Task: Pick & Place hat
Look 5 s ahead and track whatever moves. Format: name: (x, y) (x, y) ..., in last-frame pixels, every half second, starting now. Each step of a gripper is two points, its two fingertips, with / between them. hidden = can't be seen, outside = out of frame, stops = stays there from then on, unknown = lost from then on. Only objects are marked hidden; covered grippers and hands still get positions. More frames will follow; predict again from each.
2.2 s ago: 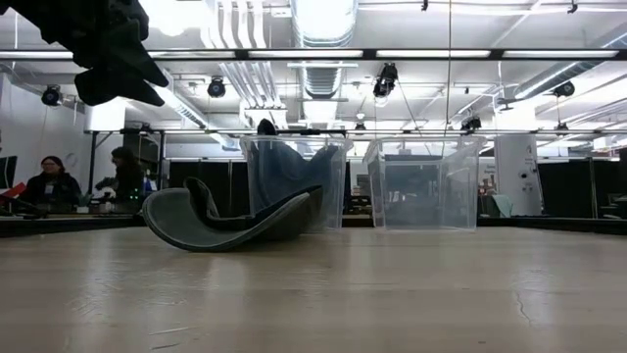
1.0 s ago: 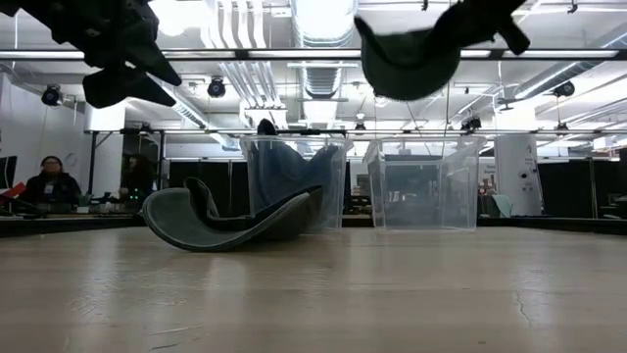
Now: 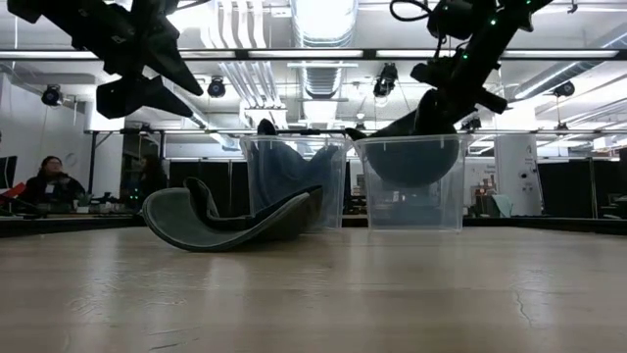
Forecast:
dark green baseball cap: (409, 147) (414, 137) (411, 139) (411, 145) (410, 160) (411, 187) (411, 200) stops
robot's left gripper: (187, 109)/(197, 92) (190, 114)/(199, 97) (190, 114)/(199, 97) (190, 114)/(197, 97) (190, 113)/(196, 97) (188, 112)/(194, 95) (188, 112)/(194, 95) (182, 143)/(195, 126) (168, 157)/(185, 146) (150, 173)/(171, 171) (163, 192)/(185, 189)
robot's right gripper: (434, 131)/(435, 131) (436, 116)/(438, 117) (436, 116)/(439, 118) (438, 120)/(441, 122) (427, 120)/(436, 126) (433, 122)/(448, 130) (435, 94)/(447, 101) (455, 70)/(462, 78) (484, 34)/(485, 45) (505, 26)/(504, 40) (508, 23)/(506, 37)

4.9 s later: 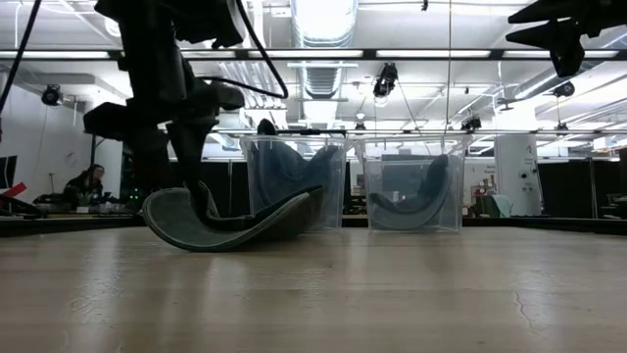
gray-green baseball cap: (233, 218) (234, 220) (235, 203) (252, 79) (289, 3) (334, 4) (375, 13) (378, 19) (368, 20) (368, 17) (377, 14)
robot's left gripper: (165, 187)/(187, 184) (178, 217)/(201, 214) (187, 213)/(189, 213) (235, 84)/(235, 84) outside outside (343, 1)/(343, 1) (346, 1)/(346, 1) (341, 7)/(341, 7) outside outside
robot's right gripper: (508, 24)/(506, 38) (508, 22)/(506, 36) (508, 22)/(506, 37) (508, 22)/(506, 37) (508, 22)/(506, 37) (507, 6)/(504, 22) outside/(461, 7) outside/(430, 5) outside/(407, 19) (407, 9)/(414, 24) (399, 7)/(405, 18)

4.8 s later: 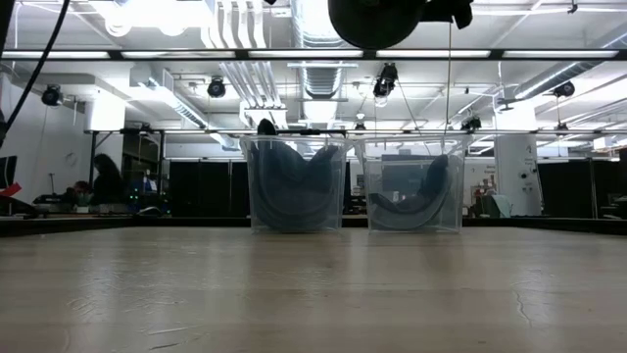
gray-green baseball cap: (376, 13) (379, 16) (394, 26) hidden hidden (382, 80) (396, 124) (407, 139) (413, 154) (413, 165) (412, 176)
robot's left gripper: outside outside outside (306, 16)/(313, 15) (289, 30)/(295, 26) (253, 18)/(258, 12) stops
robot's right gripper: (399, 3)/(407, 18) (403, 10)/(403, 11) (419, 22)/(419, 22) outside outside (403, 76)/(404, 77) (423, 112)/(423, 113) (433, 123)/(434, 124) (432, 126)/(439, 132) (446, 111)/(455, 117) (435, 104)/(439, 106)

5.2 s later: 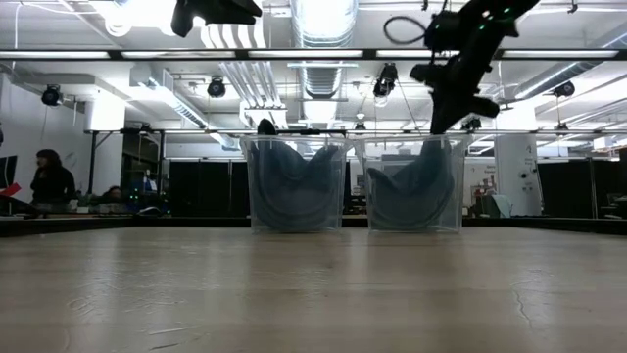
robot's left gripper: (253, 18)/(259, 12) (254, 19)/(259, 12) (253, 21)/(259, 16) (251, 26)/(256, 20) (215, 17)/(217, 10) (184, 65)/(184, 57) (164, 77)/(162, 69) (159, 113)/(158, 106) stops
robot's right gripper: (432, 130)/(435, 131) (433, 151)/(434, 152) (431, 137)/(432, 137) (469, 10)/(469, 12) outside outside outside (507, 56)/(506, 58) (487, 108)/(487, 110) stops

